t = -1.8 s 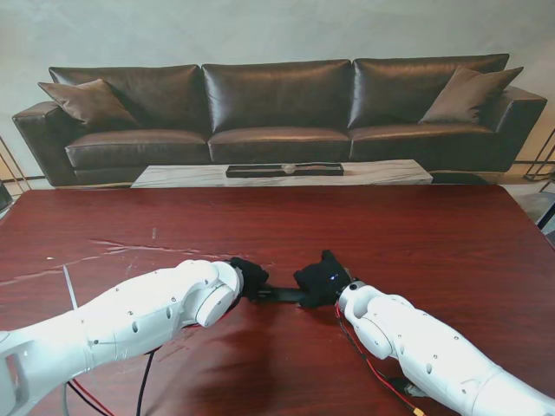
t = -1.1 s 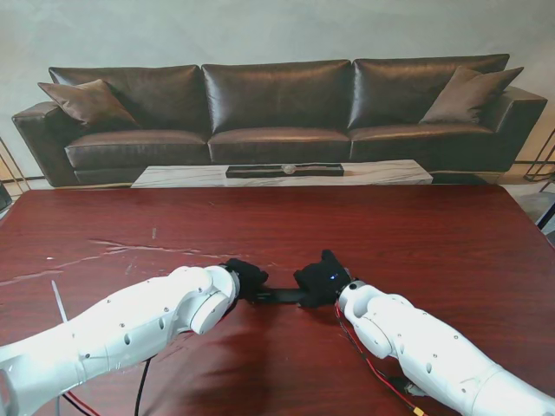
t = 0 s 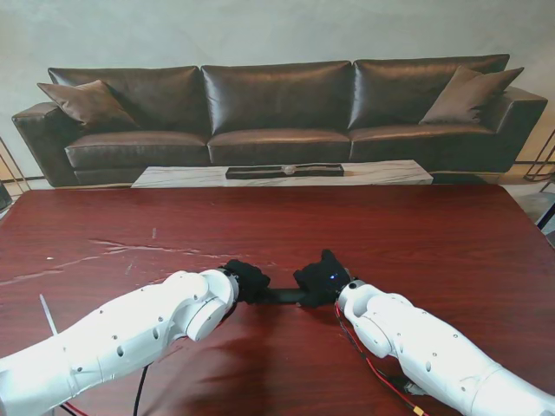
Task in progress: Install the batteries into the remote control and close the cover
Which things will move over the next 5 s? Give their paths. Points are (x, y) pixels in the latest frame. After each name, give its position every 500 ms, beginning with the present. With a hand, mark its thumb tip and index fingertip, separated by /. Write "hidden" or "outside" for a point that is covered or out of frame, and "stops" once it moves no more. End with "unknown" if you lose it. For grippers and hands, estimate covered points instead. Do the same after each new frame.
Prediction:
left black-gloved robot hand: (254, 301)/(265, 287) (258, 299)/(270, 285) (258, 300)/(266, 287) (256, 299)/(264, 287) (257, 298)/(264, 287) (259, 298)/(267, 286) (261, 298)/(269, 286) (259, 293)/(268, 274) (251, 290)/(255, 270) (245, 293)/(246, 277) (247, 295)/(249, 281)

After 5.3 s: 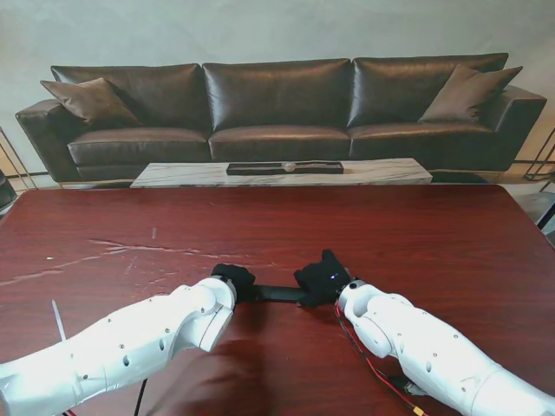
left black-gloved robot hand: (250, 296)/(252, 283) (254, 297)/(256, 284) (257, 297)/(258, 284) (257, 296)/(258, 282) (256, 294)/(257, 278) (254, 290)/(254, 271) (251, 285)/(249, 258) (244, 288)/(245, 257) (232, 289)/(232, 257) (232, 289)/(230, 256) (228, 290)/(226, 256)
right black-gloved robot hand: (300, 303)/(296, 278) (300, 303)/(296, 278) (300, 303)/(296, 278) (300, 303)/(296, 278) (300, 303)/(296, 278) (300, 302)/(296, 277) (300, 302)/(296, 277) (300, 302)/(296, 277) (303, 303)/(297, 278) (307, 302)/(296, 282) (319, 295)/(305, 264)

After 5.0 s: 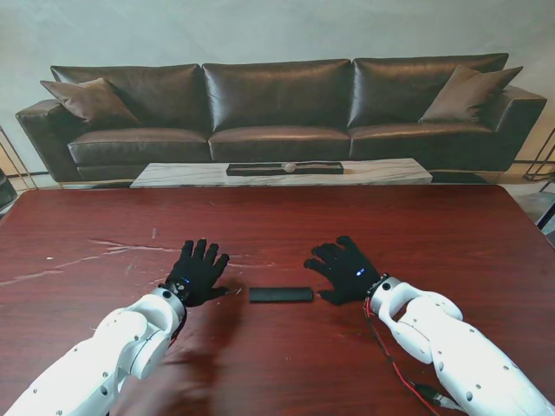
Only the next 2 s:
right black-gloved robot hand: (319, 295)/(305, 264) (347, 289)/(340, 250) (349, 291)/(343, 251) (351, 293)/(346, 252) (352, 294)/(348, 252)

